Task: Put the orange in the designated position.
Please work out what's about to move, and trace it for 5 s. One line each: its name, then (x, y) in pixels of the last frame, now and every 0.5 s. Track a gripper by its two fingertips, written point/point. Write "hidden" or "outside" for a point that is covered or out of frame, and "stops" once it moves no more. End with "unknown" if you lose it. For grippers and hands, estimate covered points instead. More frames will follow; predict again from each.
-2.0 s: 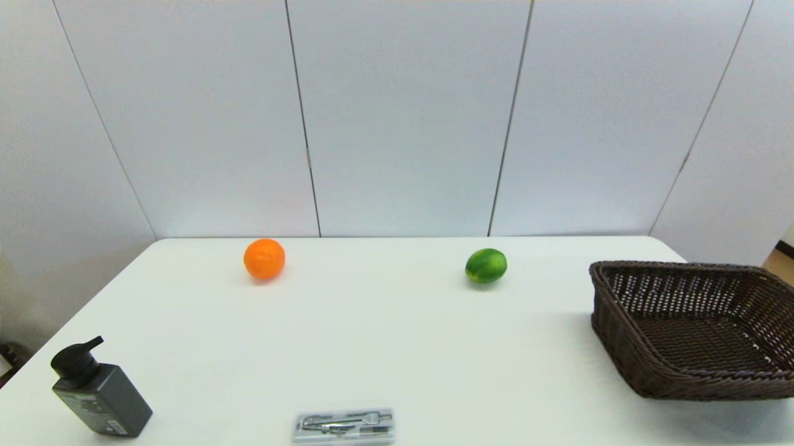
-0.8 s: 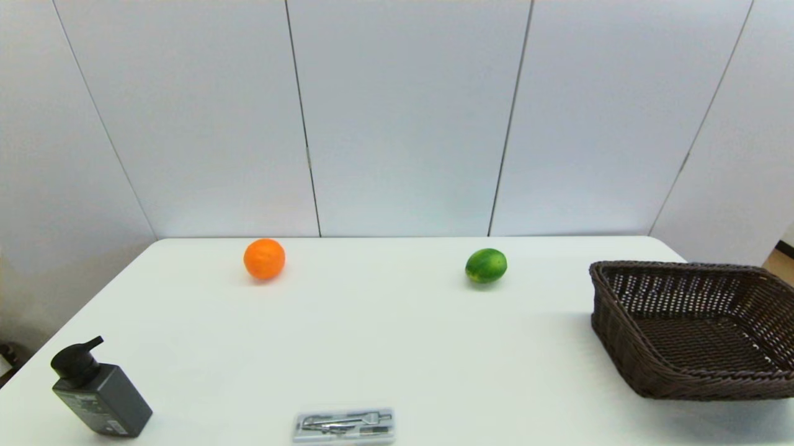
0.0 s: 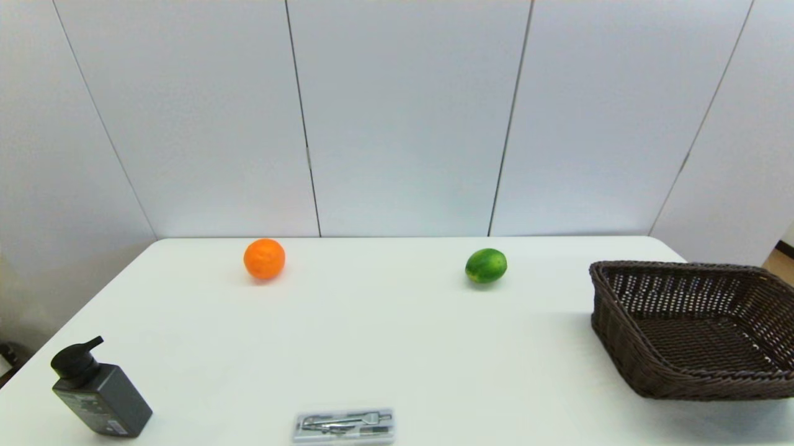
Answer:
robot's left gripper: outside outside outside (1, 168)/(97, 186) (114, 200)/(184, 213) (165, 220)/(228, 225) (205, 230)/(259, 234) (234, 234)/(281, 237) (244, 246)/(289, 249) (247, 254)/(291, 257) (256, 257)/(286, 259)

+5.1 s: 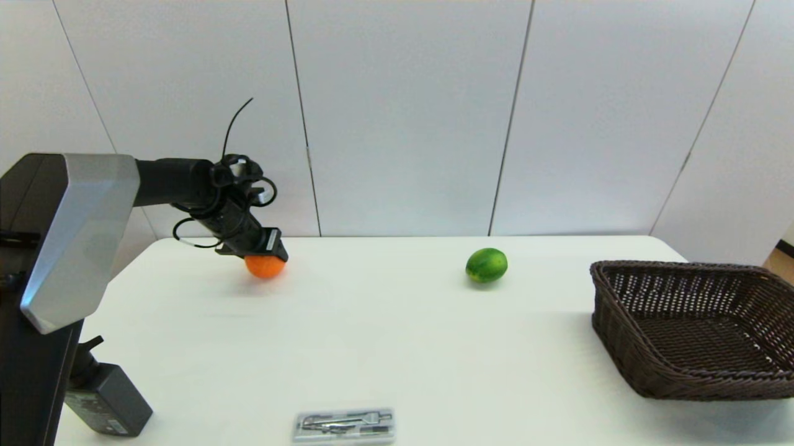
orange: (264, 259) (258, 236) (222, 219) (125, 305) (96, 399) (123, 399) (172, 376) (196, 372) (203, 385) (202, 394) (200, 398)
robot's left gripper: (256, 257)/(286, 259) (252, 237)/(283, 240) (213, 217)/(252, 221) (118, 295)/(169, 304) (85, 387)/(136, 407) (111, 390)/(159, 412) (163, 365)/(207, 382) (192, 358)/(233, 373) (196, 376)/(236, 392) (193, 388)/(233, 405) (191, 389)/(232, 406)

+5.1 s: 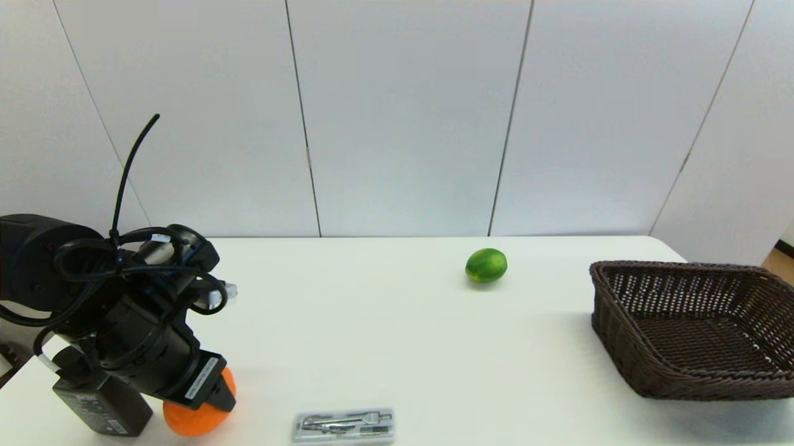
orange: (200, 399) (196, 399) (197, 401) (197, 403) (197, 401) (194, 403) (189, 410) stops
robot's left gripper: (191, 389)/(231, 405) (185, 392)/(229, 403) (186, 393)/(229, 404) (187, 394)/(230, 405) (188, 393)/(231, 404) (184, 390)/(236, 404) (181, 389)/(240, 404) (188, 368)/(248, 382) (198, 326)/(259, 340) (170, 269)/(237, 286) outside/(34, 297)

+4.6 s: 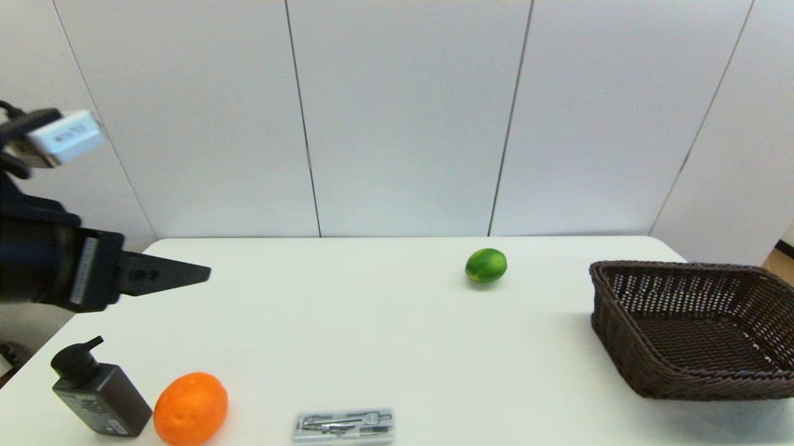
robot's left gripper: (147, 258)/(218, 276) outside outside outside outside outside outside outside stops

